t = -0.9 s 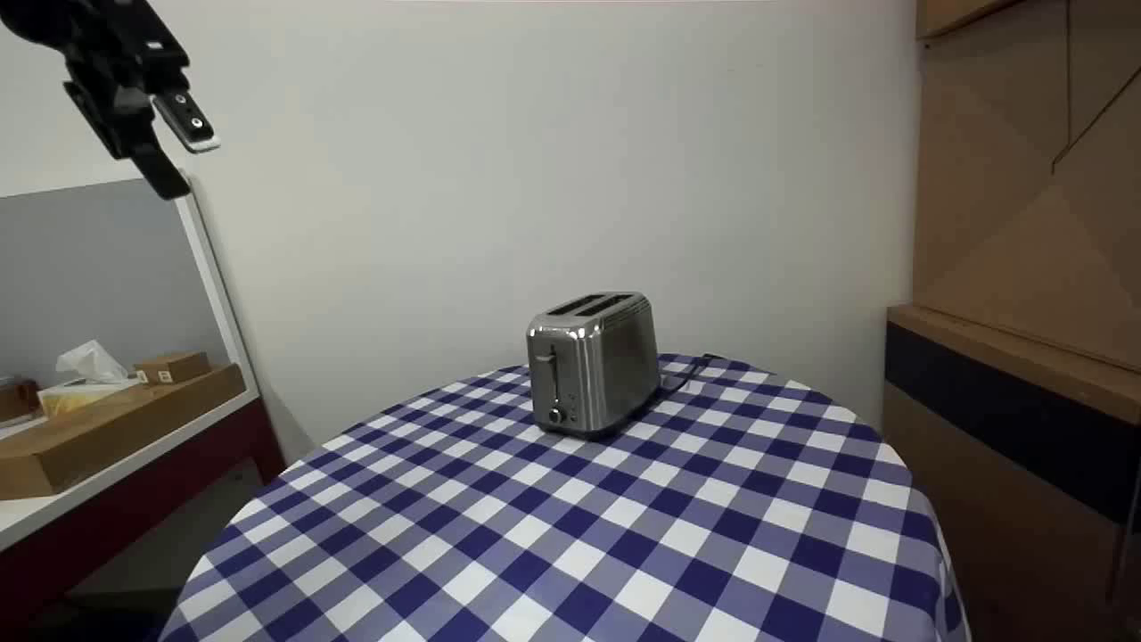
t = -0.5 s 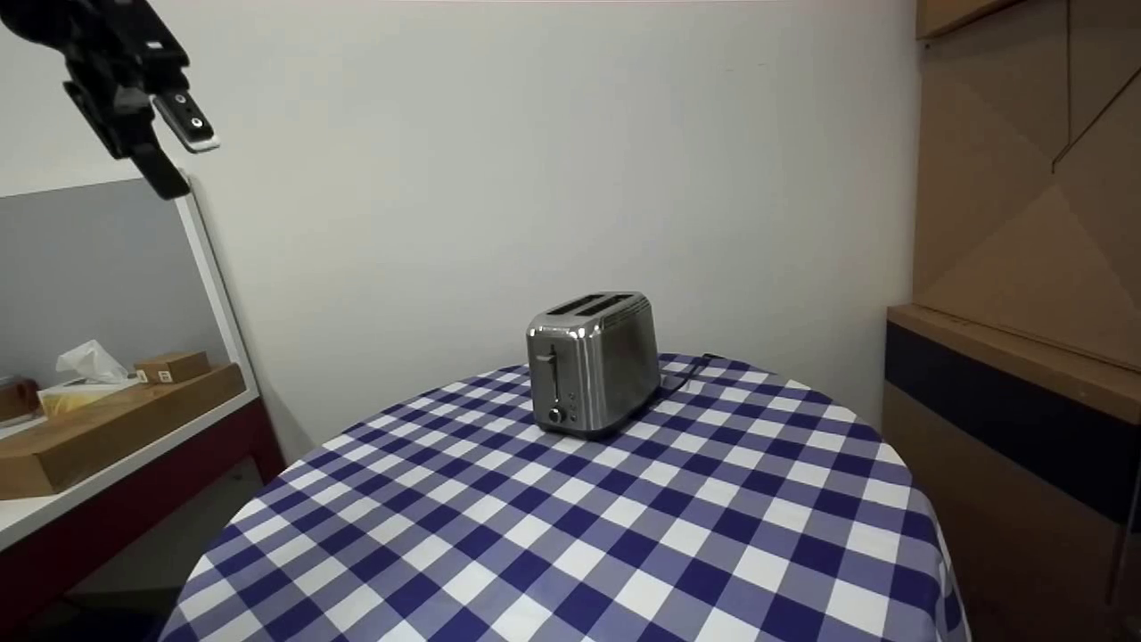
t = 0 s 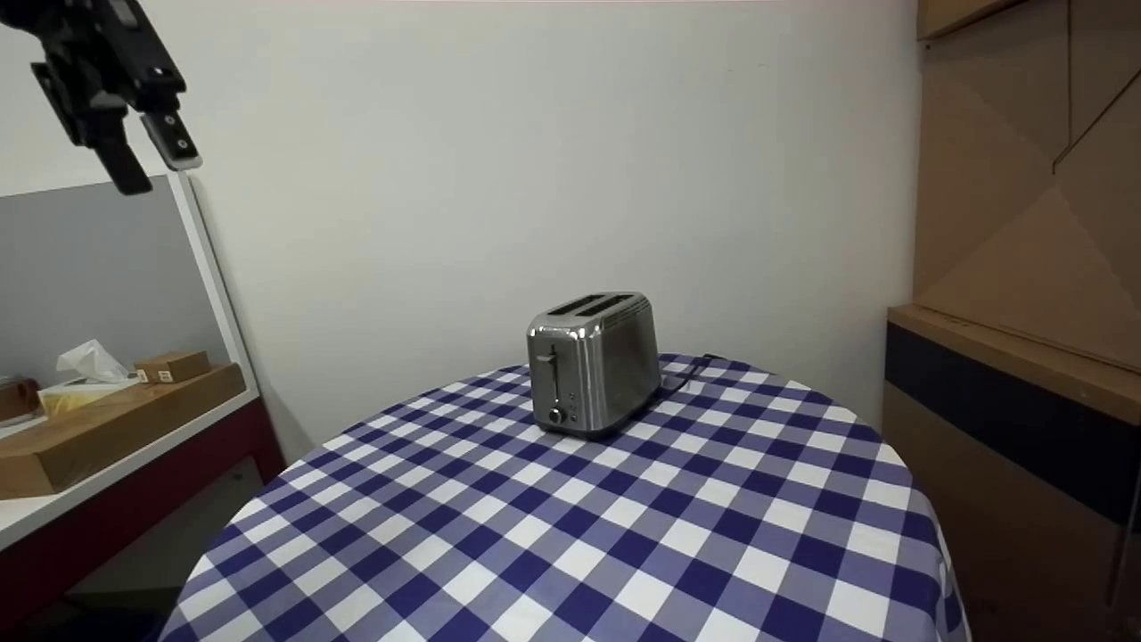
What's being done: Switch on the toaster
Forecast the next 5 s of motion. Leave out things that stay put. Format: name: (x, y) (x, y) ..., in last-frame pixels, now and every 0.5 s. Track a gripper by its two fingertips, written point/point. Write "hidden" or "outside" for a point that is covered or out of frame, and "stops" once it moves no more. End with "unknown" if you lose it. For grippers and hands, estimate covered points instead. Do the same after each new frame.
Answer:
toaster lever: (546, 358) (546, 358) (546, 358) (546, 358) (546, 358) (546, 358) (546, 359) (546, 361) (548, 374) (550, 391) (551, 396)
gripper: (186, 172)/(143, 194) (283, 183)/(236, 194) (428, 231)/(412, 236) (475, 266)/(474, 266) (525, 294)/(525, 294) (548, 318)/(547, 318) (555, 334)/(554, 335) (552, 355)/(551, 355) (553, 366)/(552, 366) (555, 394)/(555, 394) (555, 394)/(555, 394)

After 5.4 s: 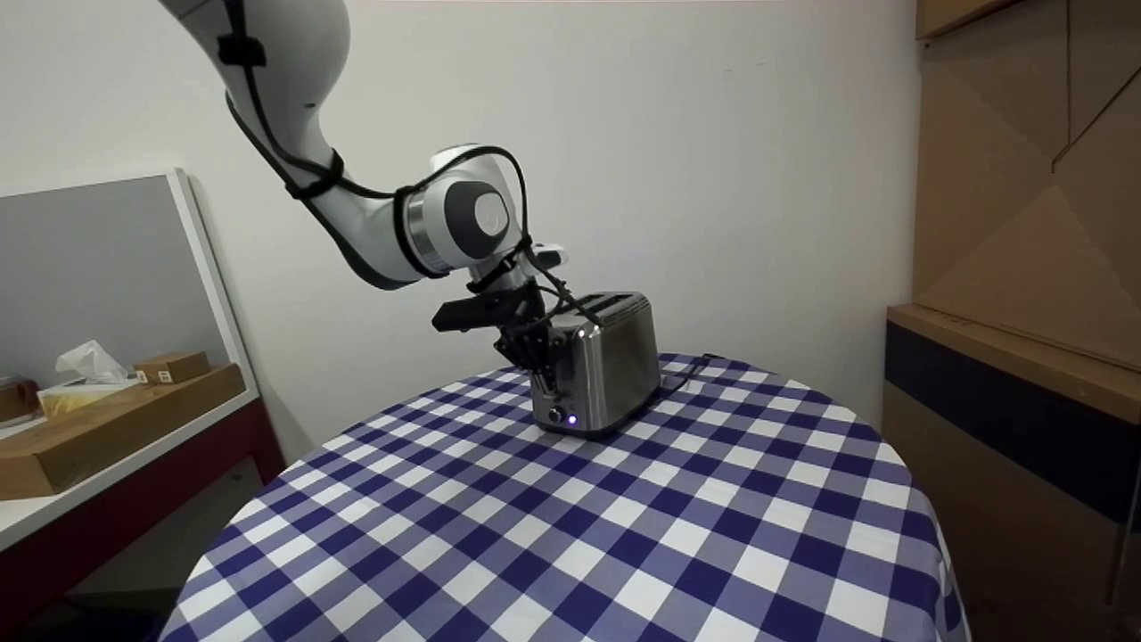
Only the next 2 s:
gripper: (548, 393)/(547, 393) (516, 336)/(515, 336) (451, 290)/(450, 290) (395, 279)/(369, 280) (360, 258)/(306, 264)

